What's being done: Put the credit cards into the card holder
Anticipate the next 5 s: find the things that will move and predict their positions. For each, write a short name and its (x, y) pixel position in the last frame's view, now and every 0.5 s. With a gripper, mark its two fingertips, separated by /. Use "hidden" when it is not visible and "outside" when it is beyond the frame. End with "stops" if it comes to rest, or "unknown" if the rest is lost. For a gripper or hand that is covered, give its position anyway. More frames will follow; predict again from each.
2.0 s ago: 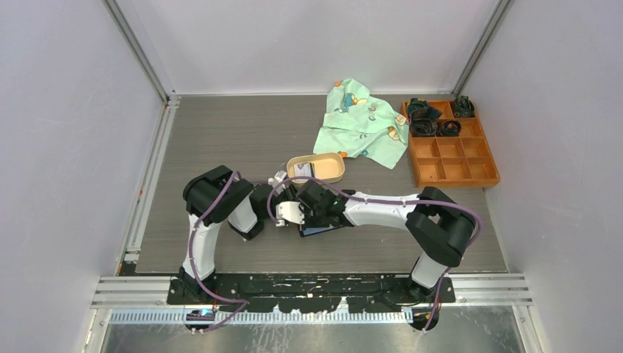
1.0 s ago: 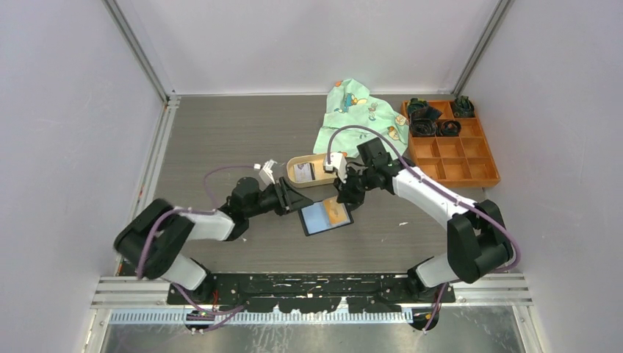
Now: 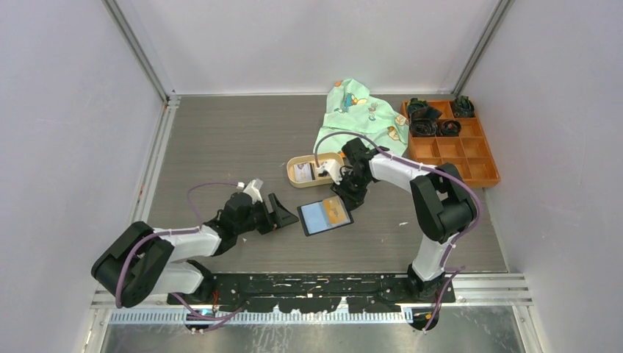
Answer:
black card holder with blue lining: (325, 216) (327, 216) (331, 213) (334, 212) (335, 211) (335, 211) (335, 213) (336, 214) (336, 214) (336, 214) (339, 220)
robot's left gripper: (284, 224)/(297, 219) (299, 220)/(311, 213) (310, 217)/(318, 212) (319, 213)/(326, 211) (327, 208)/(335, 207) (331, 210)/(335, 210) (331, 213)/(332, 212) (323, 205)/(330, 205) (312, 204)/(320, 208) (321, 199)/(327, 204) (324, 204)/(325, 205)
robot's right gripper: (347, 209)/(349, 206) (347, 209)/(348, 206) (347, 209)/(348, 207) (346, 210)/(347, 207) (344, 211)/(346, 209) (345, 195)/(348, 192) (337, 207)/(338, 206) stops

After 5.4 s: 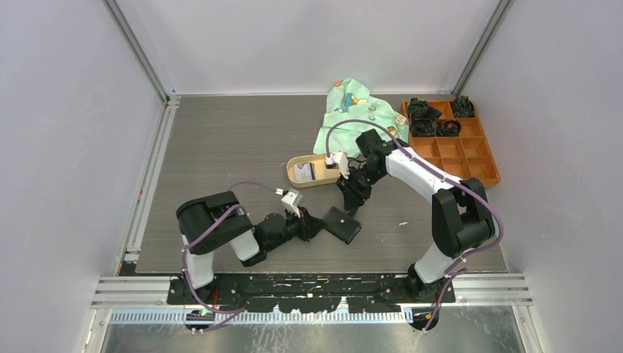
robot's left gripper: (323, 220)/(325, 221) (332, 207)/(337, 211) (331, 221)/(333, 222) stops
robot's right gripper: (345, 209)/(347, 204) (354, 214)/(354, 207) (355, 204)/(358, 199) (353, 203)/(356, 200) (353, 204)/(354, 203) (354, 203)/(354, 203) (346, 212)/(346, 212) (344, 218)/(344, 218) stops

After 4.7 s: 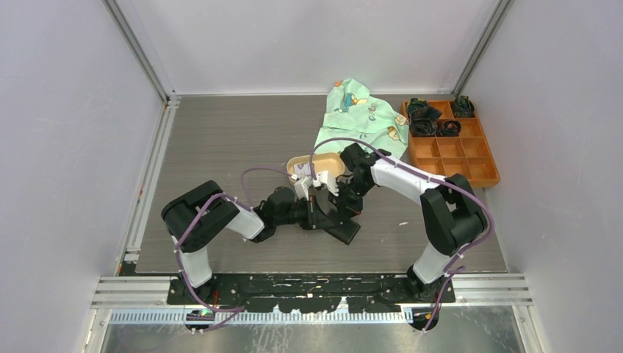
robot's left gripper: (333, 223)/(334, 223) (333, 223)/(334, 223) (333, 224)/(334, 224) (333, 224)/(334, 224) (333, 224)/(334, 224) (332, 225)/(332, 225) (326, 221)/(326, 221) (285, 194)/(302, 205) (239, 174)/(260, 186) (229, 184)/(252, 198) (226, 189)/(248, 203)
robot's right gripper: (341, 220)/(341, 220) (341, 223)/(341, 223) (340, 225)/(340, 225) (340, 227)/(340, 227) (339, 228)/(339, 228) (337, 229)/(337, 229) (338, 229)/(338, 218) (366, 181)/(383, 159) (380, 142)/(409, 128) (396, 134)/(427, 132) (393, 138)/(422, 135)

